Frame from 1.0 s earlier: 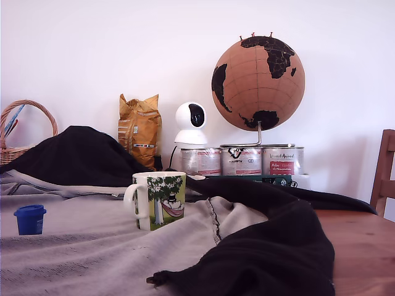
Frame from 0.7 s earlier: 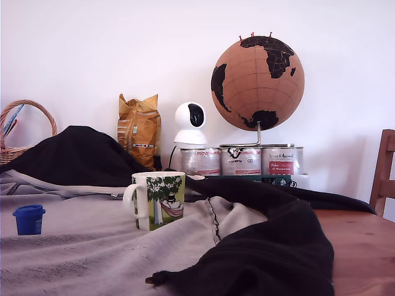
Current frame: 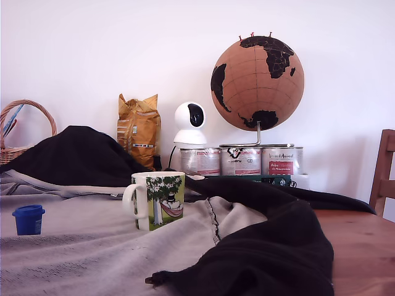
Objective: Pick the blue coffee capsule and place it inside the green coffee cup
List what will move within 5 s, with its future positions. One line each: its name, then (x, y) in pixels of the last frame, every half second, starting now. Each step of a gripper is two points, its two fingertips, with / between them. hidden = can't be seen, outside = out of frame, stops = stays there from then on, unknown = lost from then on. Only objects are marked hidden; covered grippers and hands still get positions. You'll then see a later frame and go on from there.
blue coffee capsule: (29, 220) (29, 220) (29, 220) (29, 220) (29, 220) (32, 218) (86, 146) (140, 136) (146, 149) hidden hidden
black robot gripper: outside (0, 207)/(5, 185) (0, 227)/(24, 199) (27, 228)/(36, 206) (54, 229)/(48, 213) (52, 226)/(48, 215) (101, 149)/(98, 143) (155, 139)/(150, 137) (164, 152)/(158, 148) (169, 145)/(160, 140) (118, 106)/(114, 106)

